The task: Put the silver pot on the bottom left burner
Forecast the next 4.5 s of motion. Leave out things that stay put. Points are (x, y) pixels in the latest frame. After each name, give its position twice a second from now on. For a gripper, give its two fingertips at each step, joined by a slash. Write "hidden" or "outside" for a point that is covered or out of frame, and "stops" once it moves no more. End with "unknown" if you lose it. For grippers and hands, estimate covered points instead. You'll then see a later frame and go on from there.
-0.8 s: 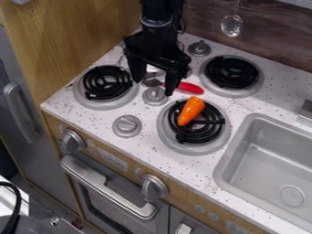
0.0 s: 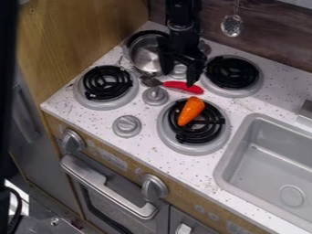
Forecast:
silver pot: (149, 55) (149, 55) (148, 55) (147, 55) (145, 55) (141, 54) (126, 52) (103, 62) (100, 76) (103, 78)
black robot gripper: (166, 74)/(189, 86) (156, 61)/(178, 73) (151, 55)/(170, 66) (154, 58)/(167, 67) (156, 62)/(165, 69) (155, 64)/(160, 69) (141, 61)/(146, 65) (122, 70)/(127, 75) (117, 82)/(122, 87) (121, 83)/(126, 89)

